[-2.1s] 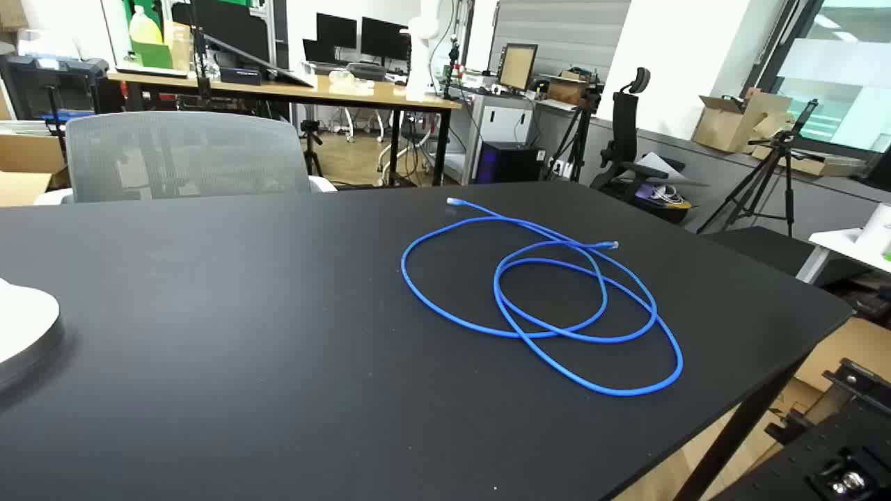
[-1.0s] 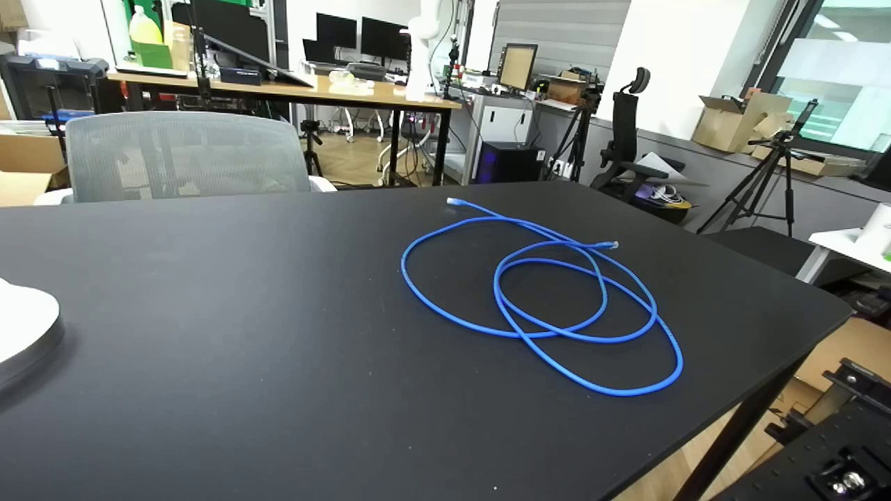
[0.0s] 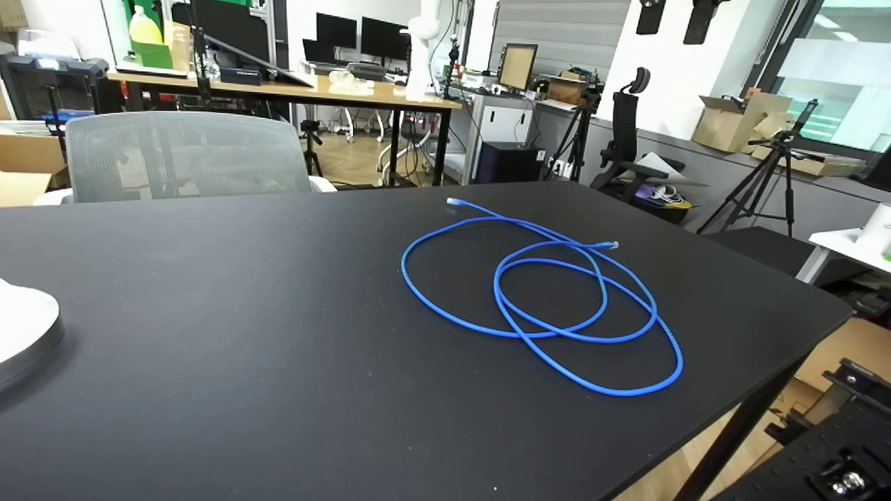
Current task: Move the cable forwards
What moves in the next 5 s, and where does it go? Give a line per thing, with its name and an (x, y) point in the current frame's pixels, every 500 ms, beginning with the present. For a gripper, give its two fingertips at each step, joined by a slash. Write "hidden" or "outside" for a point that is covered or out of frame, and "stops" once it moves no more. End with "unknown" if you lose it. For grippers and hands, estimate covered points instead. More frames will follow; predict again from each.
gripper: (690, 42)/(649, 33) (687, 65)/(649, 67) (624, 106)/(594, 113) (605, 111)/(581, 118) (570, 117)/(552, 126) (557, 120)/(551, 125) (537, 123)/(525, 129) (519, 157)/(502, 166) (509, 184)/(491, 194) (501, 200)/(487, 207) (492, 209)/(487, 212)

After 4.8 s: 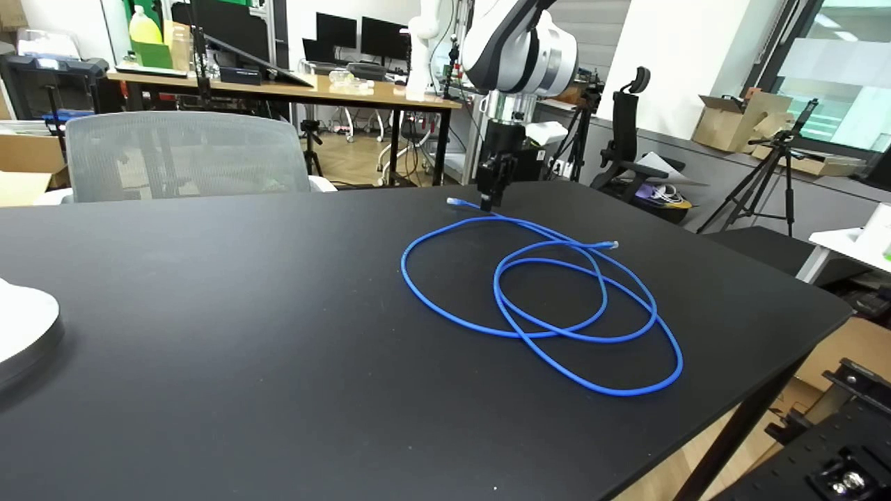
blue ethernet cable: (548, 292) (548, 292) (548, 292) (548, 292) (548, 292) (549, 290) (555, 284) (582, 281) (620, 303) (647, 327) (653, 342)
gripper: (496, 206)/(486, 211) (489, 211)/(488, 211) (489, 210)/(488, 211) (493, 209)/(484, 214) (488, 212)/(485, 213) (487, 207)/(486, 207) (502, 183)/(502, 183) (539, 168)/(540, 168) (561, 196)/(563, 195) (553, 219)/(558, 217) (543, 226)/(561, 217)

